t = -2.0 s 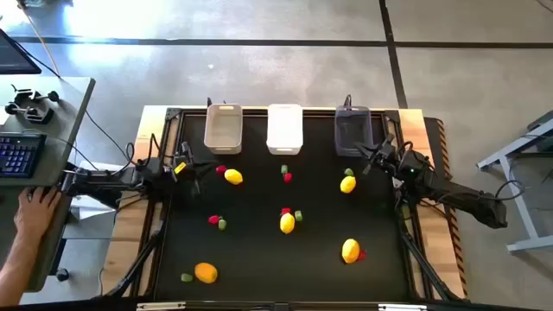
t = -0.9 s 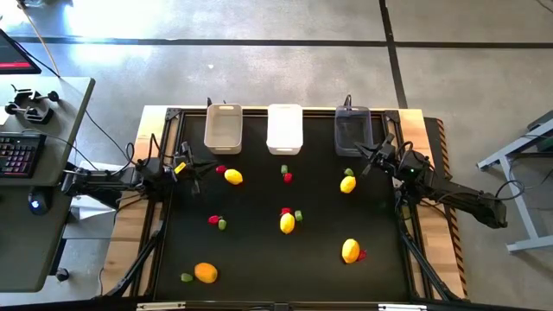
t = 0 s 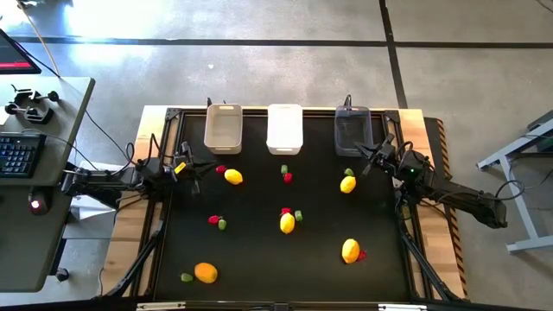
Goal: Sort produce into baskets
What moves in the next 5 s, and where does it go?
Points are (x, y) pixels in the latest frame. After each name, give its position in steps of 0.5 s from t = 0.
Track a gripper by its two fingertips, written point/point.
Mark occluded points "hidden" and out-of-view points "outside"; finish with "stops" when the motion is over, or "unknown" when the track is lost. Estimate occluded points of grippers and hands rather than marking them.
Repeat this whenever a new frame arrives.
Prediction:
left gripper: (217, 162)/(217, 164) (212, 160)/(212, 162) (211, 159)/(211, 162) (215, 156)/(215, 159) (215, 158)/(215, 160) (220, 159)/(220, 161) (231, 158)/(231, 161) (243, 157)/(243, 160) (253, 158)/(253, 161) (255, 166)/(255, 169) (264, 174)/(264, 177)

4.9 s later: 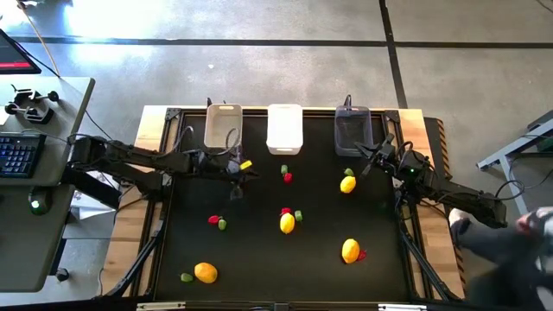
red strawberry: (288, 177) (288, 177) (288, 177) (288, 177) (288, 177) (289, 177) (290, 177) (291, 179) (292, 184) (286, 173) (259, 145)
left gripper: (260, 174)/(260, 177) (282, 174)/(282, 178) (286, 175)/(284, 183) (287, 173)/(284, 185) (288, 173)/(285, 185) (289, 173)/(286, 184) (289, 174)/(288, 181) (291, 175)/(289, 183) (292, 180)/(291, 187) (286, 169)/(286, 176) (258, 142)/(260, 148)

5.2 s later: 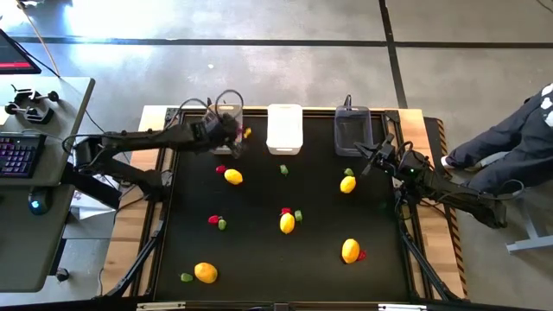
red strawberry: (245, 132) hidden hidden hidden hidden hidden (228, 130) stops
left gripper: (243, 129)/(246, 135) (226, 124)/(232, 129) (226, 125)/(231, 130) (222, 122)/(234, 130) (233, 125)/(243, 136) (246, 144)/(251, 158) (245, 159)/(245, 176) (241, 165)/(236, 183) (239, 169)/(229, 186) stops

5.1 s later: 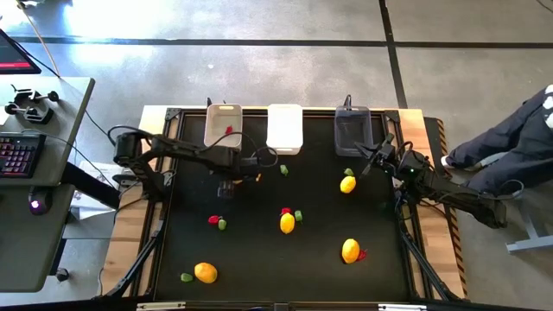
yellow lemon: (234, 177) (244, 186) (261, 186) (280, 183) (288, 176) (290, 164) (291, 155) stops
left gripper: (239, 171)/(231, 183) (248, 180)/(241, 192) (264, 179)/(258, 192) (281, 176)/(275, 189) (288, 169)/(284, 182) (289, 158)/(286, 171) (290, 149)/(288, 162) stops
right gripper: (355, 143)/(354, 145) (355, 143)/(354, 145) (355, 143)/(354, 145) (355, 143)/(354, 145) (354, 143)/(353, 146) (352, 144)/(351, 147) (348, 145)/(347, 149) (339, 144)/(337, 152) (329, 144)/(327, 156) (313, 144)/(310, 159) (300, 148)/(299, 163)

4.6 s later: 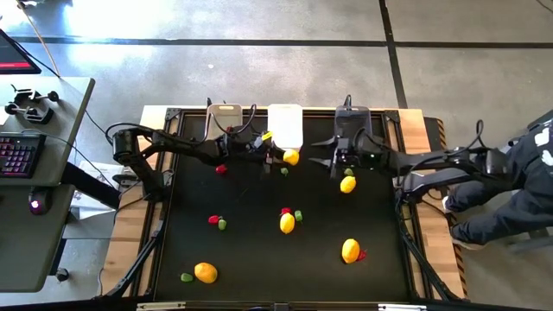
yellow lemon: (290, 156) (290, 158) (290, 159) (296, 154) (321, 136) (350, 117) (348, 119) (345, 121) stops
left gripper: (289, 150)/(287, 163) (289, 152)/(287, 165) (289, 153)/(287, 167) (290, 152)/(287, 169) (291, 152)/(288, 170) (291, 153)/(289, 170) (291, 154)/(289, 171) (291, 154)/(289, 171) (291, 156)/(287, 173) (289, 162)/(284, 178) (283, 177)/(277, 193)
right gripper: (310, 144)/(308, 159) (297, 149)/(296, 164) (291, 152)/(291, 166) (295, 146)/(295, 161) (321, 129)/(318, 142) (352, 111)/(345, 122) (351, 113)/(343, 124) (349, 113)/(339, 126) (335, 129)/(329, 137) (320, 146)/(319, 148) (318, 148)/(317, 151)

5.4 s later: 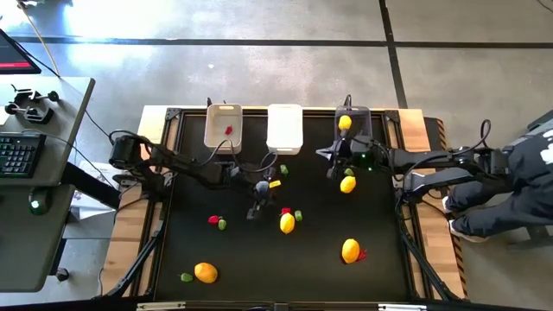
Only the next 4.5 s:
small green pepper: (298, 215) (298, 215) (298, 215) (298, 215) (298, 215) (297, 216) (297, 214) (294, 190) (288, 160) hidden
left gripper: (278, 189)/(270, 205) (276, 194)/(274, 197) (276, 193)/(274, 196) (276, 193)/(274, 196) (277, 192)/(275, 195) (277, 190)/(275, 194) (277, 188)/(275, 191) (275, 184)/(274, 187) stops
right gripper: (316, 150)/(315, 153) (313, 160)/(313, 162) (311, 190)/(309, 203) (305, 202)/(304, 218) (303, 206)/(302, 222) (298, 211)/(298, 224) (295, 210)/(296, 220) (293, 186)/(293, 195) (286, 147)/(285, 155) (284, 125)/(282, 133)

